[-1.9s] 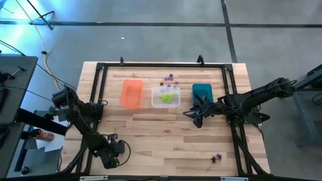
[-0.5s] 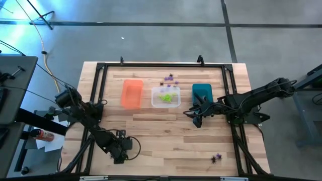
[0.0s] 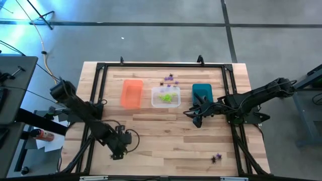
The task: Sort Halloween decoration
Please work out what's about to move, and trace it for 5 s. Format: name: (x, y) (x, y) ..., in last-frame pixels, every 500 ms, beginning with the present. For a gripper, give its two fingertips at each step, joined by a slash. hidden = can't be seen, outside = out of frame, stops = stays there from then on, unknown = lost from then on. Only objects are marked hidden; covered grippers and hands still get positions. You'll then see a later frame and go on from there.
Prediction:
purple toy spider: hidden (140, 125) (161, 106) (185, 97) (202, 96) (200, 98) (198, 99) (198, 100) (198, 100) (198, 100) hidden
robot's left gripper: (126, 145)/(126, 145) (140, 125)/(140, 125) (157, 99)/(157, 99) (189, 97)/(189, 97) (207, 96)/(207, 96) (199, 98)/(199, 98) (199, 94)/(200, 98) (190, 82)/(191, 88) (178, 80)/(180, 85) (161, 89)/(162, 93) (145, 82)/(144, 89)
robot's right gripper: (187, 115)/(189, 110) (178, 113)/(179, 107) (178, 92)/(180, 86) (191, 72)/(191, 67) (192, 71)/(192, 65) (189, 71)/(190, 66) (188, 71)/(191, 66) (194, 67)/(196, 62) (194, 82)/(195, 77) (187, 102)/(186, 98) (174, 97)/(177, 96)

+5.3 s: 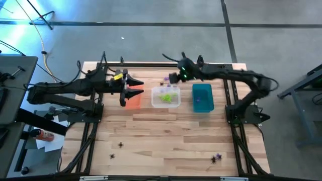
robot's left gripper: (144, 84)/(144, 90) (149, 73)/(152, 78) (152, 61)/(154, 67) (148, 57)/(150, 62) (147, 57)/(150, 62) (146, 58)/(148, 62) (142, 53)/(145, 58) stops
robot's right gripper: (171, 79)/(176, 78) (173, 82)/(178, 80) (175, 79)/(180, 78) (175, 80)/(180, 80) (176, 83)/(180, 82) (180, 74)/(181, 74) (187, 67)/(187, 67) (199, 87)/(199, 87) (199, 99)/(199, 99) (202, 101)/(202, 101) (202, 101)/(202, 101)

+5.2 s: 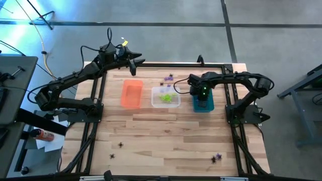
robot's left gripper: (142, 55)/(145, 60) (142, 55)/(145, 60) (141, 53)/(144, 58) (140, 53)/(143, 57) (140, 53)/(143, 57) (140, 53)/(143, 57) (138, 49)/(141, 53) (137, 45)/(140, 50) stops
robot's right gripper: (200, 100)/(200, 100) (203, 103)/(204, 100) (199, 96)/(201, 89) (172, 71)/(177, 68) (171, 78)/(174, 76) (170, 79)/(173, 78) (175, 78)/(175, 77) (188, 81)/(188, 81) (206, 96)/(206, 96) (203, 95)/(203, 95) (201, 95)/(201, 95)

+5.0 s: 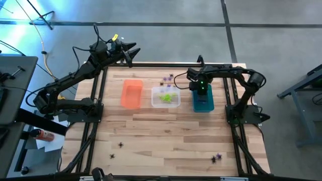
purple toy spider: (219, 156) (219, 156) (219, 156) (219, 156) (219, 156) (219, 156) (219, 155) (218, 155) (203, 138) (195, 121) (194, 109)
black toy spider: (218, 158) (218, 158) (218, 158) (218, 158) (218, 158) (218, 158) (217, 158) (217, 157) (202, 140) (192, 131) (188, 128)
robot's right gripper: (201, 95)/(201, 95) (200, 94)/(200, 87) (186, 87)/(188, 82) (211, 132)/(215, 128) (219, 154)/(226, 152) (215, 153)/(223, 152) (215, 154)/(220, 154) (216, 153)/(216, 153) (198, 136)/(198, 136) (196, 125)/(196, 125) (192, 104)/(192, 104)

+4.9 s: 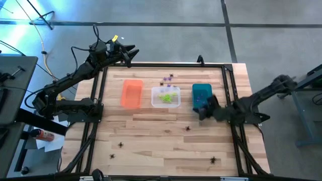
purple toy spider: (194, 109) hidden hidden hidden hidden hidden hidden (197, 101) hidden hidden hidden
robot's right gripper: (193, 109)/(193, 109) (204, 97)/(204, 97) (201, 96)/(201, 96) (203, 99)/(203, 99) (198, 97)/(198, 97) (199, 97)/(199, 97) (203, 99)/(203, 99) stops

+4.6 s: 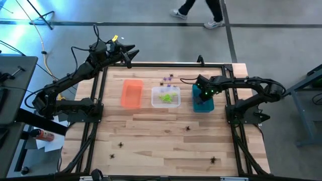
robot's left gripper: (135, 46)/(139, 50) (135, 46)/(139, 50) (135, 46)/(139, 50) (135, 46)/(139, 50) (135, 46)/(139, 50) (135, 44)/(138, 47) (153, 66)/(157, 67) (161, 73)/(165, 76) (162, 76)/(165, 78) (164, 76)/(164, 76) (165, 74)/(165, 74)
robot's right gripper: (202, 100)/(202, 100) (201, 100)/(202, 100) (200, 98)/(205, 96) (199, 84)/(204, 82) (203, 81)/(207, 77) (196, 78)/(199, 74) (191, 75)/(194, 72) (186, 75)/(190, 73) (187, 72)/(191, 70) stops

